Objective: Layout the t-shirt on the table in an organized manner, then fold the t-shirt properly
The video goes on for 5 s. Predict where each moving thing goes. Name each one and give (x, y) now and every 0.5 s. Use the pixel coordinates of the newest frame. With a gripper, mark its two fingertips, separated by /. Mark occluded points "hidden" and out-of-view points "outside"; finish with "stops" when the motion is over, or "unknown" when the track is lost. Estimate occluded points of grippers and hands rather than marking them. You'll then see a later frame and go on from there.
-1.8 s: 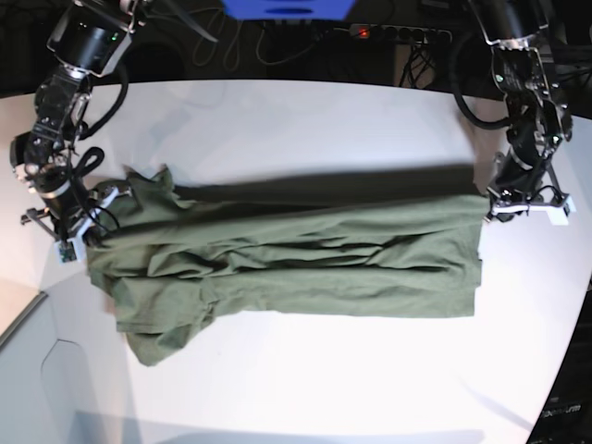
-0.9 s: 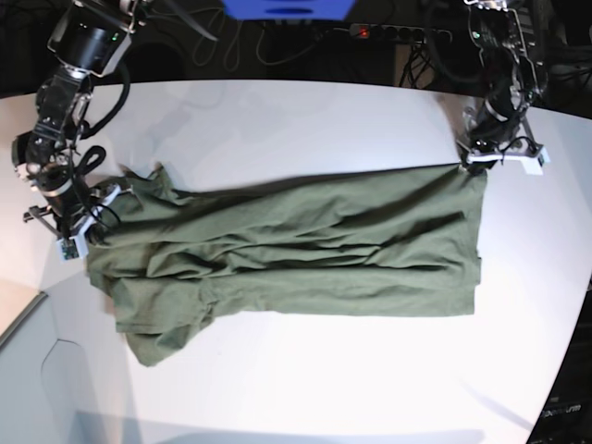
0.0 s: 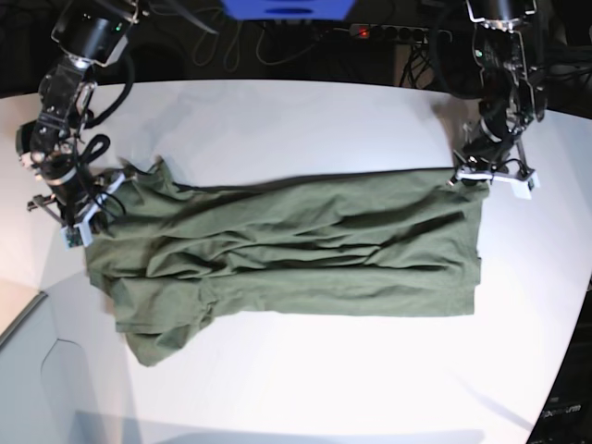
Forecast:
green t-shirt: (282, 251) (264, 249) (265, 281) (284, 369) (245, 430) (272, 343) (279, 279) (281, 289) (282, 289) (282, 287) (279, 281)
robot's left gripper: (467, 180)/(466, 180) (521, 207)/(521, 208) (497, 302)/(496, 302) outside outside (498, 306)/(498, 307) (508, 198)/(508, 199) (510, 226)/(510, 227) (505, 212)/(504, 213) (503, 208)/(502, 209) (499, 205)/(499, 206)
robot's right gripper: (103, 225)/(101, 226) (76, 214)/(74, 215) (82, 288)/(80, 288) outside outside (86, 302)/(84, 303) (103, 193)/(101, 194) (110, 236)/(94, 244) (115, 202)/(81, 214) (140, 199)/(108, 209) (127, 181)/(125, 182)

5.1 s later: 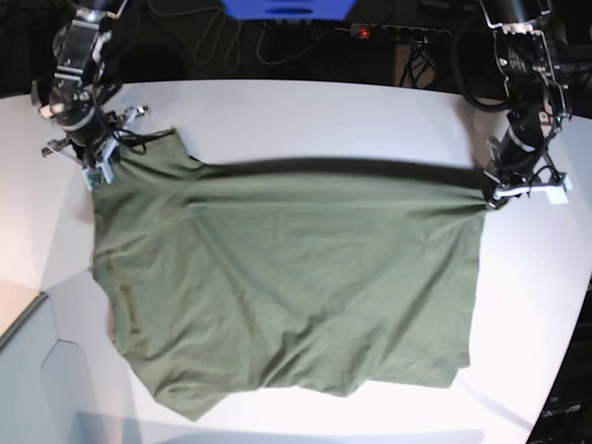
green t-shirt: (278, 280) (277, 268) (278, 266) (278, 266) (278, 266) (278, 265) (269, 265) (267, 273) (265, 280) stops
robot's left gripper: (495, 201)/(495, 201) (498, 182)/(497, 182) (497, 175)/(497, 175) (498, 185)/(498, 185) (498, 187)/(498, 187) (495, 181)/(495, 182) (494, 172)/(494, 173) (497, 186)/(496, 186) (501, 235)/(500, 235) (473, 257)/(473, 257) (469, 279)/(468, 279)
robot's right gripper: (117, 163)/(116, 163) (113, 135)/(111, 135) (113, 150)/(107, 151) (104, 158)/(73, 160) (131, 158)/(101, 160) (113, 132)/(111, 133) (93, 120)/(91, 120) (77, 153)/(75, 153) (73, 212)/(72, 212) (78, 244)/(76, 244) (89, 260)/(87, 259)

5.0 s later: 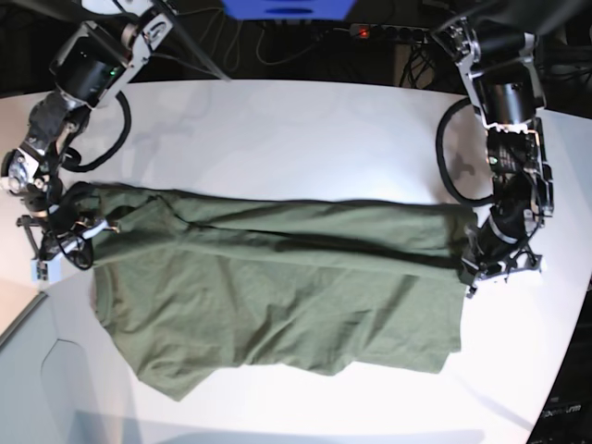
green t-shirt: (268, 283) (268, 283) (268, 283) (268, 283) (268, 282) (266, 281) (262, 281) (256, 299) (260, 282) (259, 240) (256, 216)
robot's left gripper: (469, 279)/(468, 279) (469, 284)/(458, 302) (488, 235)/(474, 253) (469, 234)/(452, 250) (459, 235)/(457, 237) (465, 228)/(463, 229) (469, 240)/(468, 241) (466, 316)/(464, 317) (479, 243)/(477, 245) (474, 186)/(472, 187) (475, 175)/(473, 176)
robot's right gripper: (89, 260)/(87, 259) (103, 262)/(80, 261) (93, 246)/(65, 247) (85, 221)/(57, 220) (88, 214)/(62, 213) (89, 202)/(78, 202) (62, 220)/(60, 220) (63, 284)/(61, 284) (55, 231)/(53, 231) (50, 176)/(48, 176) (60, 132)/(58, 132)

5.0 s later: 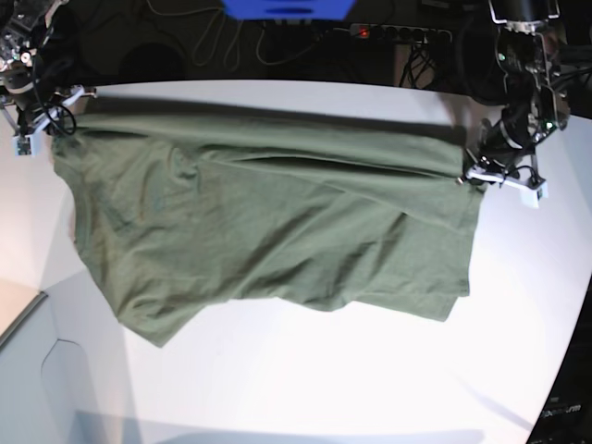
green t-shirt: (255, 216) (259, 206) stops
robot's left gripper: (475, 176)/(473, 177) (475, 161)/(473, 162) (490, 158)/(468, 173) (522, 179)/(501, 198) (530, 203)/(507, 232) (497, 242)/(472, 271) (476, 277)/(443, 298) (472, 275)/(438, 293) (472, 273)/(454, 283) (468, 272)/(466, 273) (468, 267)/(467, 268)
robot's right gripper: (59, 132)/(57, 132) (65, 125)/(63, 125) (67, 125)/(51, 126) (63, 130)/(45, 129) (61, 150)/(43, 149) (63, 204)/(44, 203) (74, 250)/(57, 248) (87, 258)/(70, 257) (120, 290)/(99, 290) (104, 287)/(82, 282) (129, 276)/(106, 273)

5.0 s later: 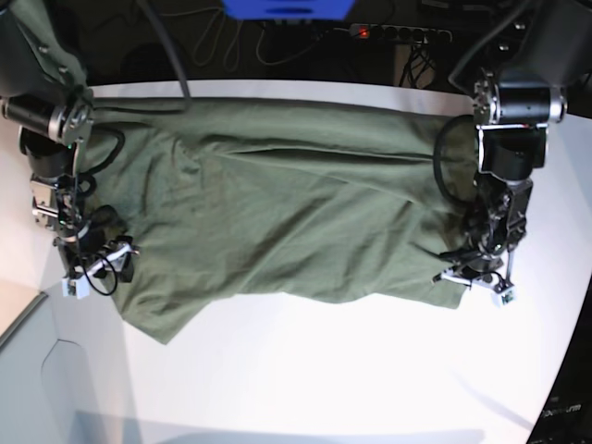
robot's left gripper: (469, 267)/(467, 268) (478, 265)/(476, 266) (471, 259)/(470, 260) (469, 278)/(467, 279) (482, 277)/(481, 278) (481, 300)/(479, 301) (479, 286)/(477, 288) (479, 287)/(477, 288) (479, 288)/(477, 290) (479, 288)/(477, 289) (477, 269)/(475, 270)
robot's right gripper: (129, 275)/(107, 272) (122, 269)/(120, 269) (104, 270)/(103, 270) (97, 286)/(96, 286) (80, 285)/(79, 285) (80, 289)/(79, 289) (84, 272)/(82, 272) (101, 248)/(87, 247) (91, 284)/(67, 283) (110, 301)/(87, 300) (103, 278)/(80, 276)

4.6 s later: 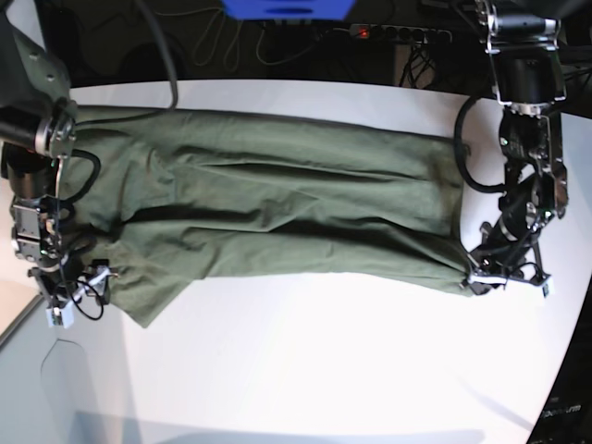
robot's left gripper: (479, 287)/(477, 288) (477, 270)/(476, 271) (477, 265)/(475, 266) (477, 266)/(475, 267) (478, 274)/(476, 275) (478, 275)/(476, 276) (479, 291)/(478, 292) (481, 297)/(479, 298) (488, 274)/(486, 275) (473, 222)/(466, 227) (478, 242)/(468, 250)
robot's right gripper: (106, 300)/(82, 299) (106, 276)/(83, 274) (108, 268)/(93, 267) (97, 276)/(95, 276) (94, 286)/(92, 286) (82, 286)/(80, 286) (82, 305)/(80, 305) (77, 299)/(74, 299) (73, 269)/(71, 269) (83, 261)/(81, 261) (85, 277)/(83, 277)

